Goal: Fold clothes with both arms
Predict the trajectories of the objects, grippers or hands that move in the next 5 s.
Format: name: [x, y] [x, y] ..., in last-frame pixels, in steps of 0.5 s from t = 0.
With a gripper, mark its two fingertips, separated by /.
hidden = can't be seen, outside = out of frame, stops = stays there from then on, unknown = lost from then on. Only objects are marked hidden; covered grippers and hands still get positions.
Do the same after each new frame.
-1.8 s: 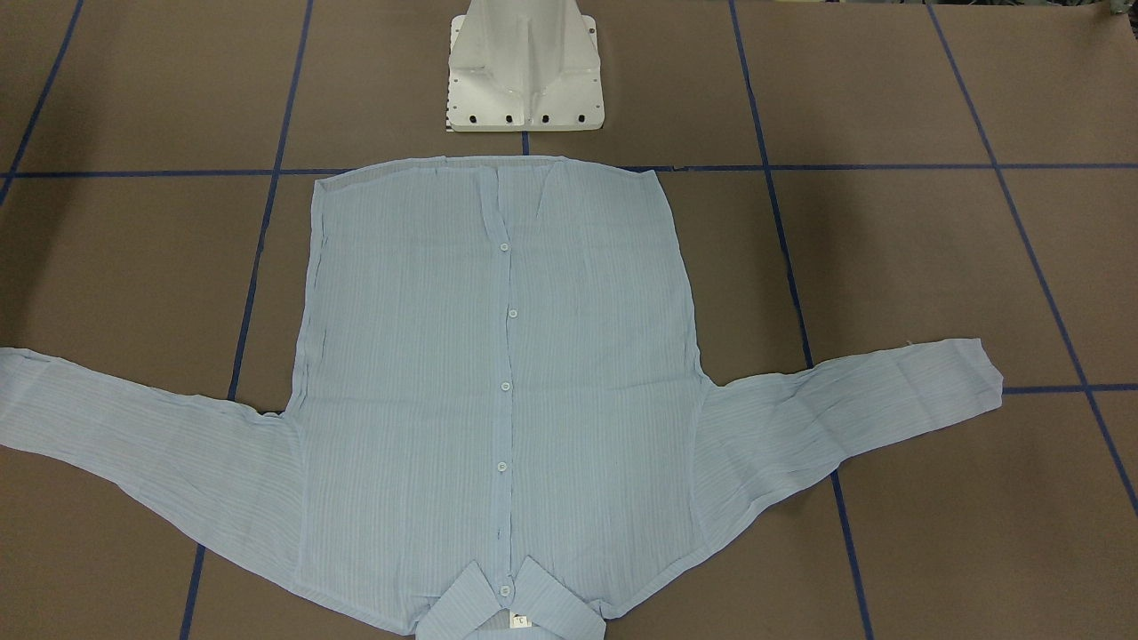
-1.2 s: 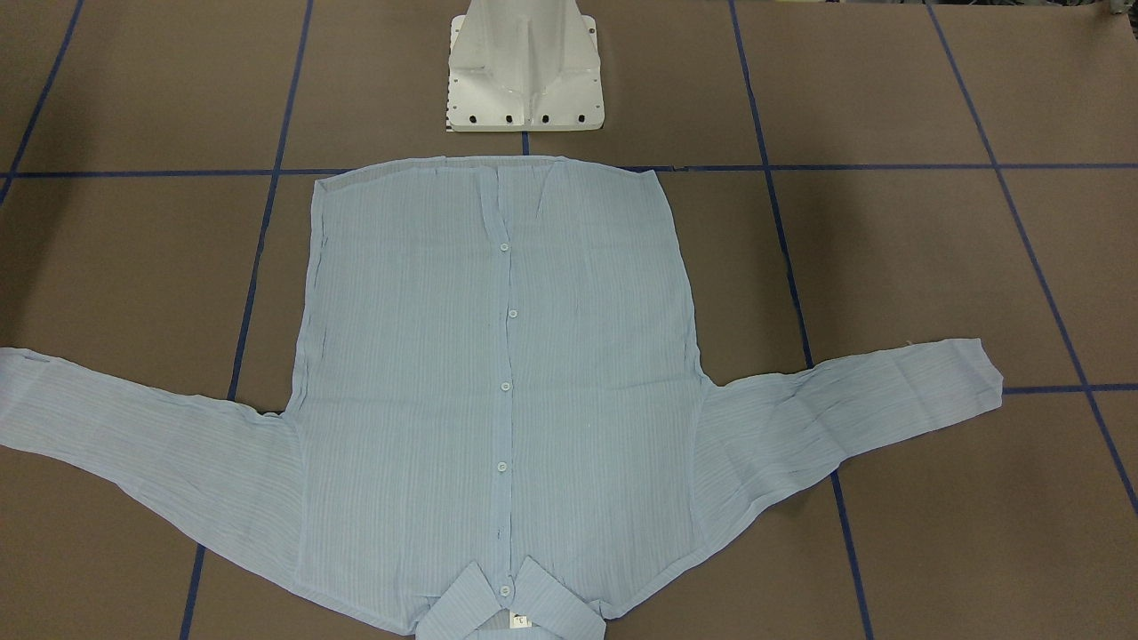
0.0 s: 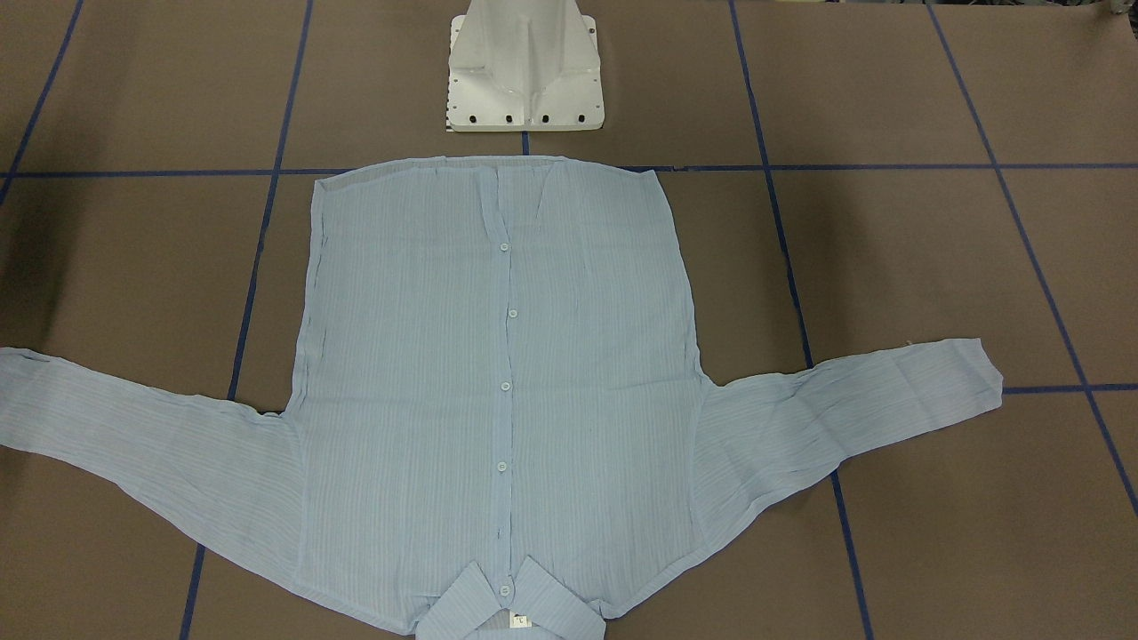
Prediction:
light blue button-up shirt: [493, 405] [493, 405] [493, 405] [492, 406] [492, 406] [491, 407] [499, 406] [516, 405] [533, 403] [544, 402] [545, 402]
robot's right gripper: outside outside [4, 362]/outside [14, 363]/outside [1, 371]/outside outside outside [192, 400]/[192, 401] [389, 386]/[388, 386] [509, 386]/[508, 386] [572, 400]/[570, 402]

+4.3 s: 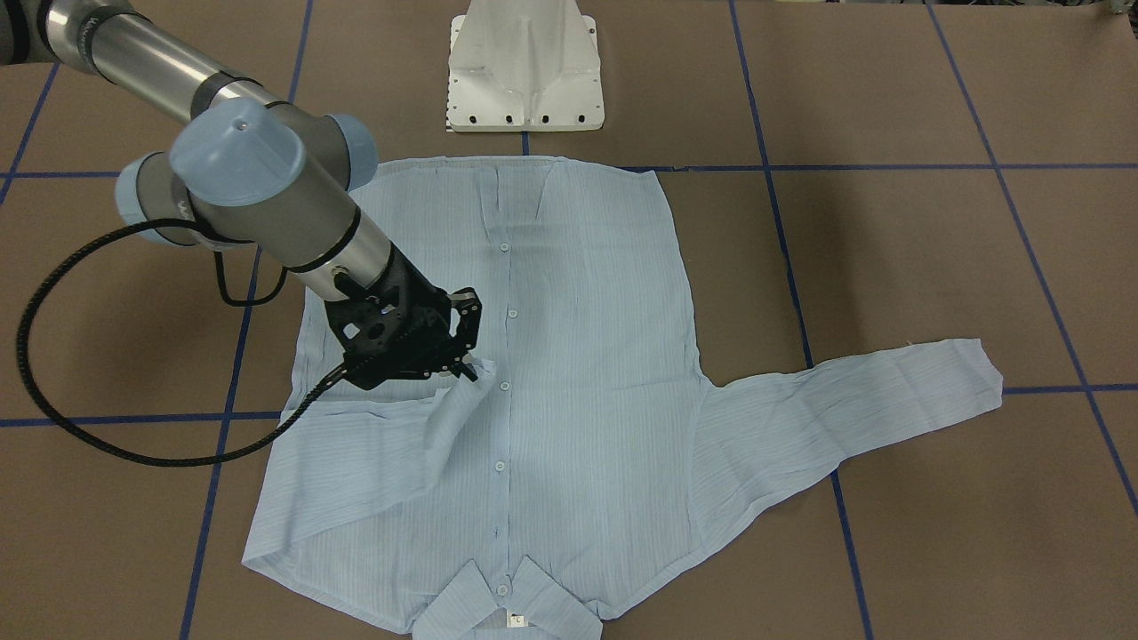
robot's left gripper: outside outside outside outside outside outside outside outside outside outside [1134, 345]/[1066, 340]
robot's right gripper: [468, 379]/[467, 379] [549, 398]/[548, 398] [625, 382]/[595, 401] [644, 366]/[583, 402] [602, 403]/[537, 426] [579, 420]/[515, 426] [589, 428]/[525, 430] [604, 429]/[540, 432] [644, 410]/[580, 415] [698, 373]/[630, 383] [663, 356]/[588, 361]

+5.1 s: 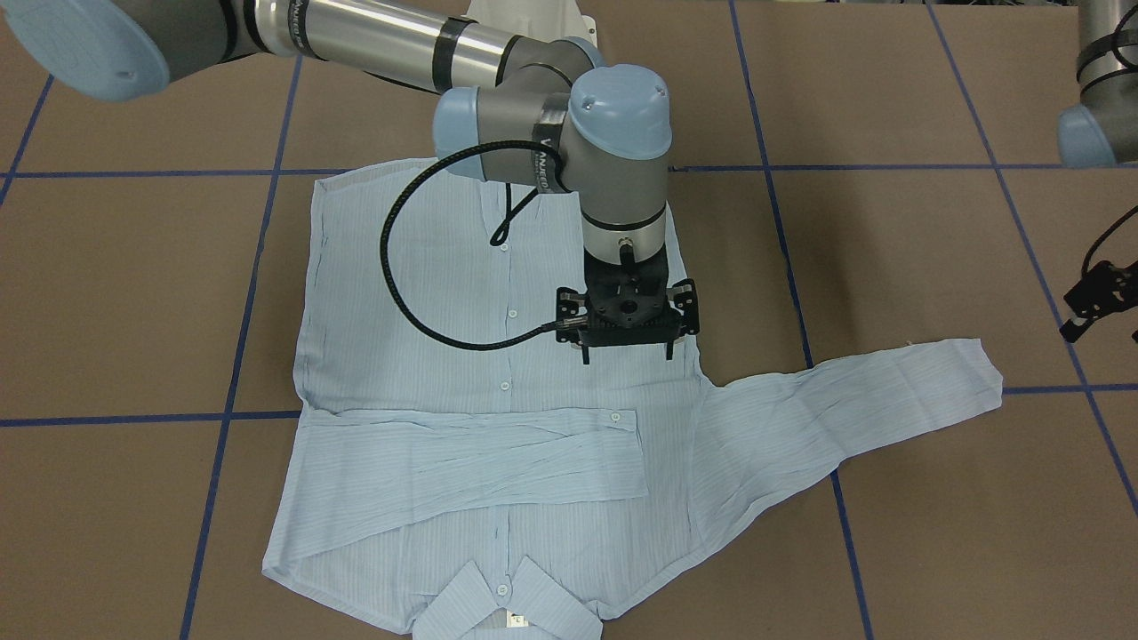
robot's left gripper: [1105, 348]/[1040, 346] [1035, 354]/[981, 361] [1023, 366]/[978, 373] [1019, 377]/[976, 383] [1006, 377]/[969, 382] [1003, 376]/[969, 381] [1003, 374]/[971, 379] [1003, 373]/[975, 378] [999, 375]/[980, 378] [995, 376]/[983, 378] [988, 377]/[988, 377]
robot's right gripper: [637, 357]/[561, 361] [521, 354]/[443, 364] [502, 356]/[424, 366] stops

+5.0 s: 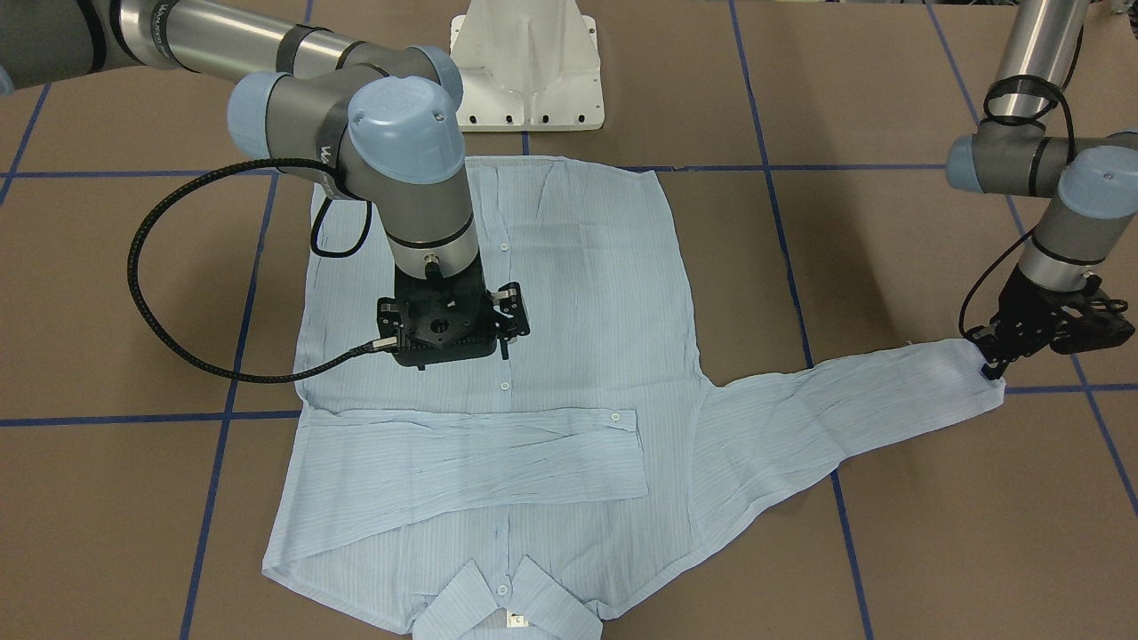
light blue button-up shirt: [546, 402] [541, 402] [536, 402] [521, 400] [505, 398] [494, 396] stops
robot's left gripper: [988, 377]/[988, 377] [971, 373]/[970, 373] [897, 387]/[896, 388] [719, 367]/[718, 367] [527, 357]/[527, 357] [443, 366]/[442, 366] [428, 386]/[427, 386] [371, 357]/[368, 358] [385, 333]/[331, 342] [500, 304]/[437, 312] [609, 249]/[547, 250]
robot's right gripper: [502, 356]/[426, 365] [480, 357]/[404, 366] [366, 347]/[289, 359] [220, 328]/[138, 345] [101, 314]/[16, 333] [82, 312]/outside [83, 313]/outside [89, 317]/[3, 336] [105, 326]/[20, 344] [196, 305]/[123, 321] [282, 230]/[220, 240]

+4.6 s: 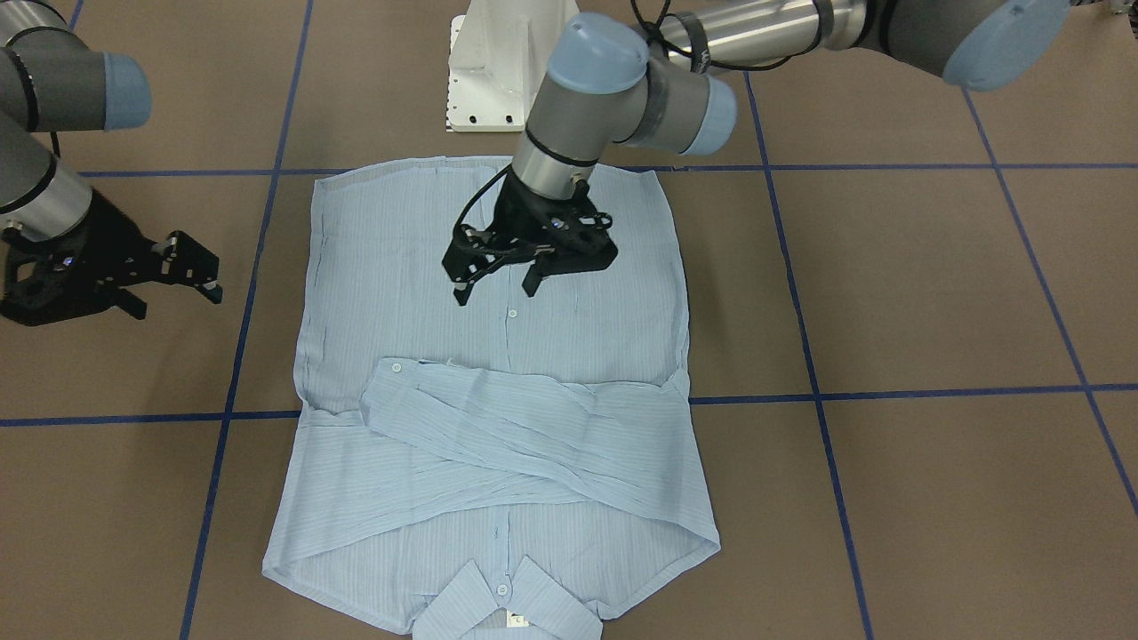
robot's left gripper: [523, 295]/[460, 302] [616, 244]/[554, 244] [631, 232]/[569, 232] [632, 231]/[570, 230] [635, 232]/[574, 232] [636, 233]/[575, 232] [639, 214]/[583, 216] [630, 158]/[583, 166] [652, 161]/[610, 172] [663, 171]/[627, 182] [660, 174]/[631, 183]
robot's right gripper: [218, 298]/[148, 313] [291, 220]/[229, 229] [335, 188]/[279, 193] [333, 190]/[294, 193] [324, 192]/[314, 193] [324, 191]/[316, 192] [327, 184]/[327, 184] stops

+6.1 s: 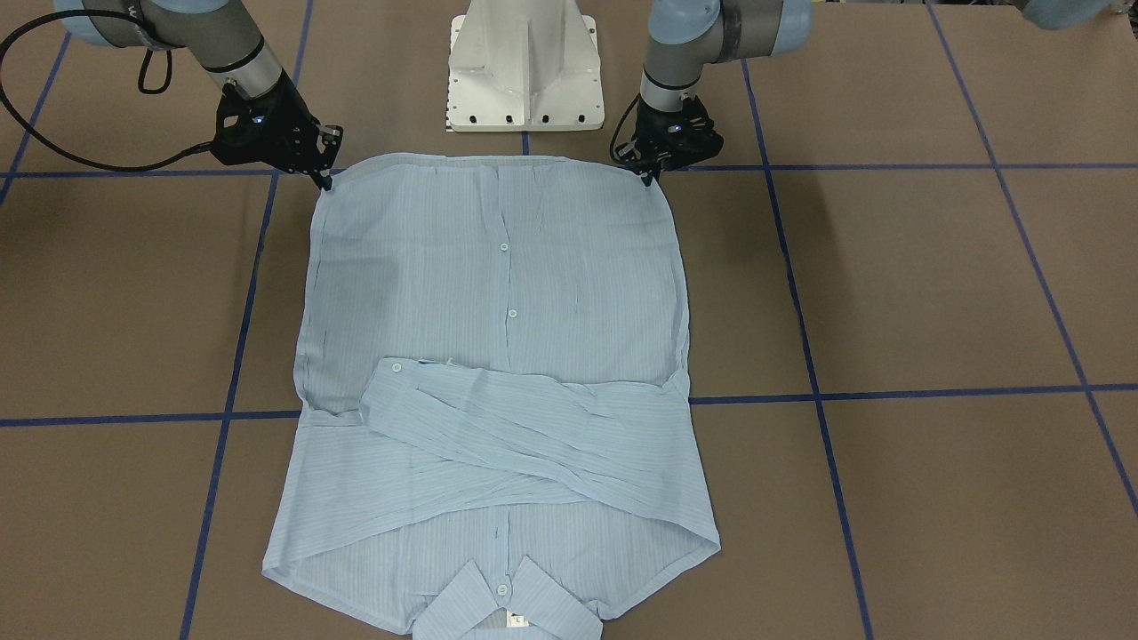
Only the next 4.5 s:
light blue button-up shirt: [494, 396] [494, 395] [494, 394] [494, 393] [494, 399] [495, 409] [495, 422] [496, 435] [495, 450] [494, 460]
robot's left gripper: [652, 182]/[643, 185] [648, 186]/[648, 186] [642, 176]/[642, 177] [648, 179]/[648, 179] [656, 180]/[656, 180] [655, 177]/[654, 177] [655, 179]/[654, 179] [687, 210]/[686, 210] [693, 250]/[693, 251] [701, 325]/[700, 325]
robot's right gripper: [328, 189]/[328, 189] [322, 193]/[322, 193] [313, 194]/[313, 194] [308, 199]/[308, 199] [297, 204]/[297, 204] [294, 204]/[294, 204] [281, 219]/[281, 219] [275, 263]/[275, 263] [259, 306]/[259, 306] [225, 360]/[225, 360]

